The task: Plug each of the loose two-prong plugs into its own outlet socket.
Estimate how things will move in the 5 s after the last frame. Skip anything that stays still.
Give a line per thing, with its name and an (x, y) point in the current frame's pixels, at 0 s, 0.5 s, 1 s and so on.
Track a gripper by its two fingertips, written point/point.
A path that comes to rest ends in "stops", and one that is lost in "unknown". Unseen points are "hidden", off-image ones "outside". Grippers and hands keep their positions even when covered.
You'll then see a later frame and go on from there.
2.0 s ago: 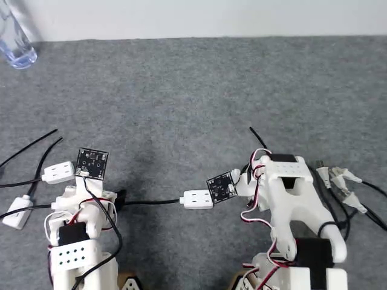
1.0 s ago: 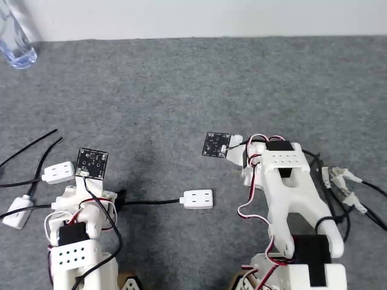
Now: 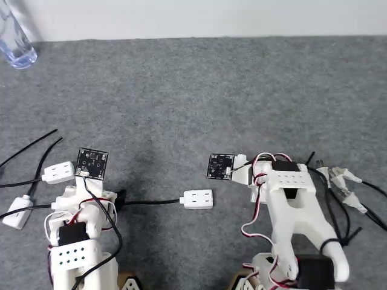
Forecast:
white two-prong plug with black cord: (266, 188) (262, 192) (259, 193) (256, 190) (251, 189) (254, 187) (254, 186) (252, 187) (249, 185) (249, 187) hidden
left gripper: (120, 191)/(125, 191) (120, 191)/(125, 191) (120, 191)/(125, 191) (120, 191)/(125, 191) (120, 191)/(125, 191) (120, 191)/(125, 191) (120, 191)/(125, 191) (120, 191)/(125, 191) (123, 191)/(129, 192) (175, 196)/(180, 199) (179, 186)/(183, 188)
right gripper: (265, 184)/(267, 193) (260, 187)/(263, 196) (258, 189)/(260, 198) (255, 185)/(257, 194) (251, 184)/(252, 193) (254, 182)/(255, 191) (254, 182)/(255, 190) (251, 182)/(253, 191) (249, 181)/(249, 189) (250, 183)/(248, 192) (249, 185)/(246, 194)

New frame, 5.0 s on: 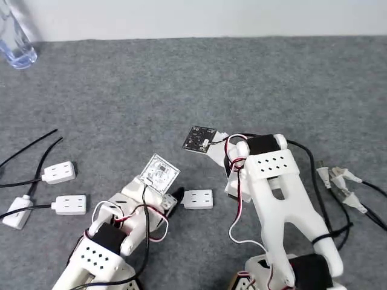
left gripper: (179, 186)/(183, 188) (174, 168)/(180, 170) (161, 152)/(168, 152) (157, 148)/(175, 153) (155, 147)/(186, 158) (155, 146)/(187, 158) (155, 146)/(188, 157) (154, 146)/(189, 155) (152, 145)/(189, 150) (150, 145)/(187, 148) (129, 143)/(165, 140)
right gripper: (249, 185)/(246, 194) (253, 191)/(251, 199) (237, 186)/(233, 195) (223, 182)/(218, 190) (213, 179)/(208, 187) (213, 179)/(208, 187) (213, 180)/(207, 188) (212, 179)/(206, 187) (209, 172)/(203, 181) stops

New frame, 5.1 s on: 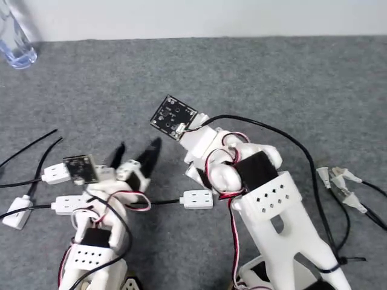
white two-prong plug with black cord: hidden hidden (233, 157) (239, 171) (244, 185) (250, 196) (251, 196) (252, 197) (247, 198) (235, 194) (230, 185)
left gripper: (123, 143)/(160, 138) (68, 162)/(97, 141) (65, 173)/(99, 156) (65, 173)/(99, 156) (65, 173)/(99, 156) (65, 173)/(99, 156) (65, 173)/(99, 156) (71, 172)/(105, 157) (109, 167)/(142, 165) (159, 163)/(192, 174) (165, 165)/(200, 168)
right gripper: (209, 171)/(203, 179) (226, 175)/(221, 183) (232, 153)/(232, 161) (238, 167)/(238, 175) (245, 181)/(245, 189) (250, 192)/(250, 200) (251, 192)/(251, 200) (252, 192)/(252, 201) (247, 194)/(247, 202) (235, 190)/(234, 198) (229, 181)/(228, 189)

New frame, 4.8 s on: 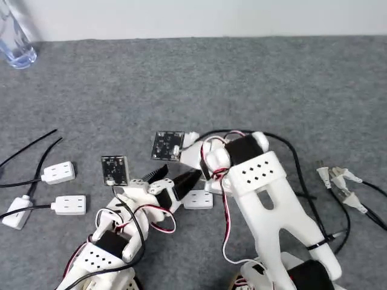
white two-prong plug with black cord: (229, 187) (231, 181) (236, 174) (241, 176) (225, 184) (219, 185) (216, 184) hidden hidden hidden hidden
left gripper: (166, 164)/(201, 170) (163, 166)/(198, 166) (163, 165)/(198, 165) (163, 164)/(198, 164) (163, 164)/(197, 166) (163, 163)/(196, 166) (161, 161)/(194, 165) (159, 160)/(192, 164) (155, 160)/(188, 163) (140, 162)/(173, 159) (101, 167)/(131, 153)
right gripper: (229, 183)/(227, 192) (230, 177)/(229, 185) (235, 170)/(234, 178) (240, 171)/(239, 180) (225, 180)/(224, 188) (219, 180)/(217, 189) (215, 178)/(213, 187) (211, 175)/(209, 183) (210, 174)/(208, 182) (209, 176)/(208, 184) (214, 179)/(214, 189)

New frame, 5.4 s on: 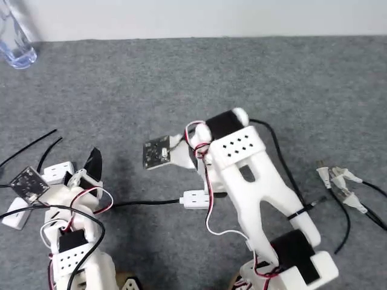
white outlet socket with black cord: (197, 199) (197, 199) (197, 199) (197, 199) (199, 198) (197, 200) (196, 199) hidden (197, 194) (207, 130) hidden
right gripper: (219, 182)/(220, 192) (215, 187)/(216, 197) (215, 188)/(216, 198) (214, 189)/(215, 199) (217, 189)/(218, 199) (210, 191)/(212, 202) (207, 192)/(208, 205) (199, 194)/(201, 208) (203, 187)/(204, 204) (217, 123)/(213, 139) (226, 89)/(220, 104)

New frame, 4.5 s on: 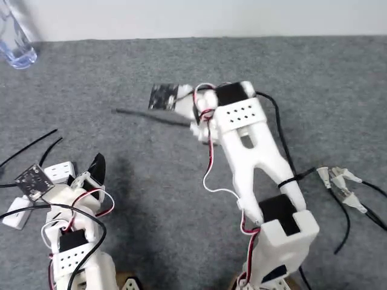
white outlet socket with black cord: (207, 130) hidden hidden hidden hidden (260, 133) (235, 122) (219, 115) stops
white two-prong plug with black cord: hidden hidden hidden hidden (256, 151) (256, 151) (238, 139) (225, 130) stops
right gripper: (216, 126)/(213, 141) (225, 88)/(219, 103) (234, 103)/(229, 118) (244, 118)/(240, 133) (260, 131)/(256, 147) (276, 133)/(269, 147) (254, 120)/(249, 133) (238, 109)/(234, 123) (246, 119)/(241, 132) (258, 137)/(253, 151) (271, 156)/(265, 169)

